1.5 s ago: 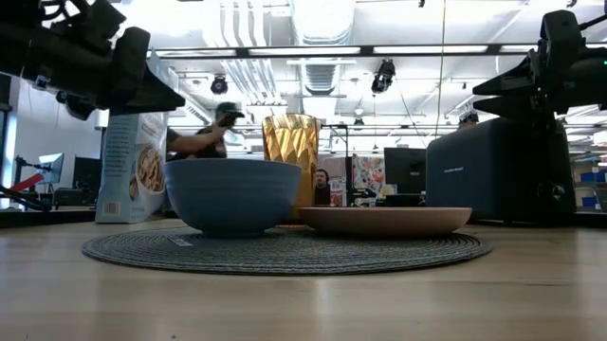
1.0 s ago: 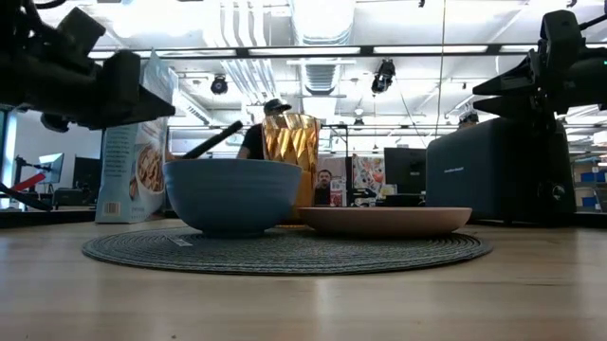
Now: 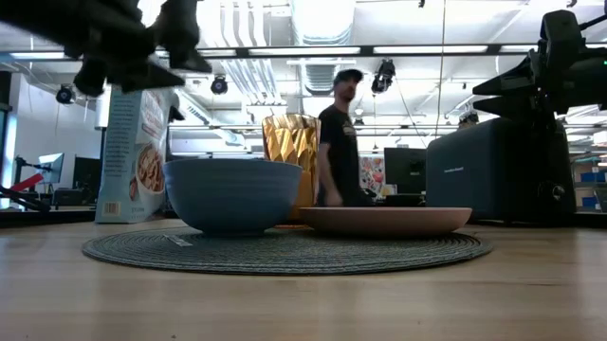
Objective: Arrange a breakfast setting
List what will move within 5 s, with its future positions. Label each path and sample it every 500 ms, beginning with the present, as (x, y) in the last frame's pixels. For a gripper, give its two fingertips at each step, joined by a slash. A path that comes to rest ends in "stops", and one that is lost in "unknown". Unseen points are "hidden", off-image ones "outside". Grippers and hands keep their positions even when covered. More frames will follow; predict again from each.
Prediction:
robot's left gripper: (185, 82)/(209, 70) (169, 115)/(194, 110) (186, 131)/(211, 129) (163, 188)/(189, 182) (126, 204)/(157, 198) (90, 178)/(124, 180) (87, 182)/(128, 185) (91, 195)/(130, 195) (98, 192)/(135, 195) (115, 192)/(132, 194) (118, 180)/(132, 182)

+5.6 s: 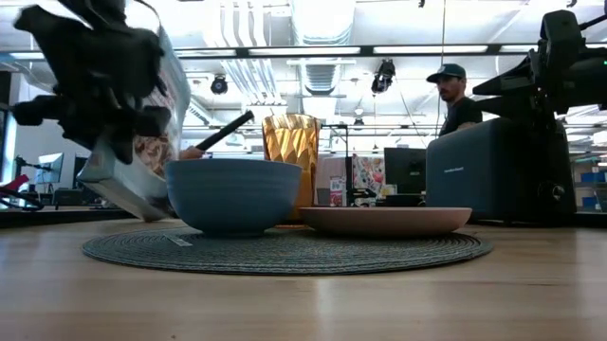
light blue cereal bag: (140, 131) (121, 122) (101, 114) (74, 103) (48, 83) (42, 65) (52, 51) (62, 37) (77, 25) (94, 21) (103, 21)
robot's left gripper: (113, 160)/(126, 161) (76, 136)/(89, 138) (26, 88)/(40, 87) outside outside outside outside outside outside outside outside

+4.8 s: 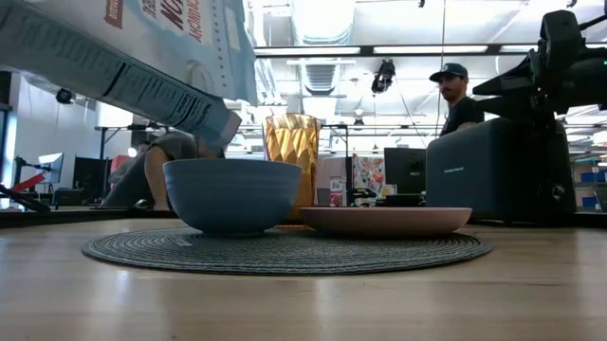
light blue cereal bag: (99, 21) (109, 20) (118, 20) (128, 21) (131, 23) (129, 24) (128, 26) (136, 25) (144, 24) (139, 24) (134, 25)

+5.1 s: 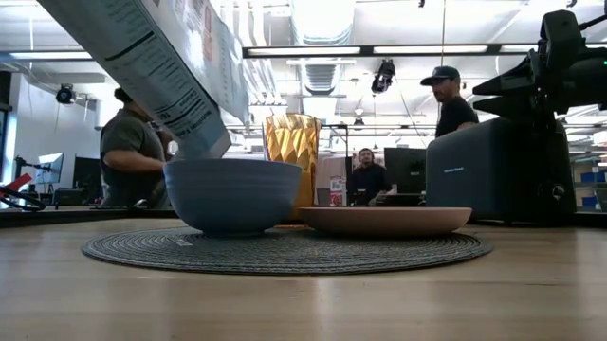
light blue cereal bag: (135, 25) (141, 25) (160, 25) (162, 25) (163, 26) (164, 27) (122, 27) (102, 29) (96, 31) (88, 44) (82, 91)

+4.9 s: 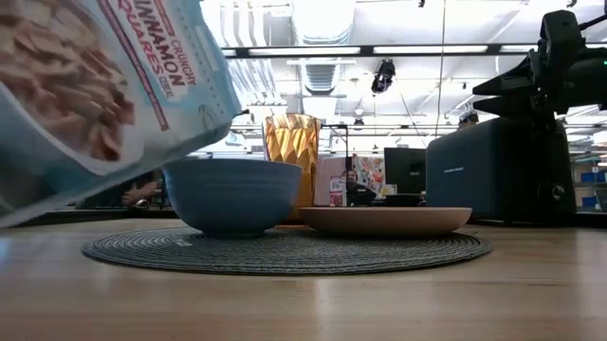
light blue cereal bag: (78, 86) (100, 110) (100, 111) (101, 111) (100, 111) (107, 115) (118, 113) (130, 112) (137, 114) (135, 121) (133, 131)
blue bowl: (232, 194) (238, 194) (228, 195) (218, 196) stops
pink plate: (384, 221) (384, 221) (370, 221) (356, 222) (357, 223) (353, 223) stops
round woven placemat: (287, 249) (287, 249) (265, 247) (242, 245) (240, 244) (237, 244) (232, 243) stops
robot's left gripper: outside outside/(6, 68) outside/(7, 104) (28, 135)/(41, 137) (30, 144)/(46, 147) (45, 162)/(61, 166) (63, 148)/(79, 151) (86, 143)/(93, 144) (100, 137)/(107, 138) (99, 148)/(105, 149) (114, 179)/(120, 179)

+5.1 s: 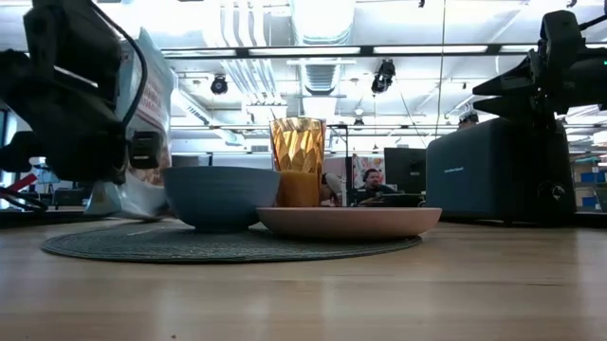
light blue cereal bag: (133, 134) (133, 137) (129, 138) (117, 138) stops
robot's left gripper: (113, 180)/(120, 180) (119, 189)/(126, 189) (107, 192)/(120, 192) (93, 192)/(109, 192) (81, 195)/(109, 196) (61, 198)/(95, 202) (61, 189)/(96, 195) (193, 96)/(212, 93) (223, 80)/(241, 75) (204, 69)/(206, 51) (195, 73)/(194, 58)

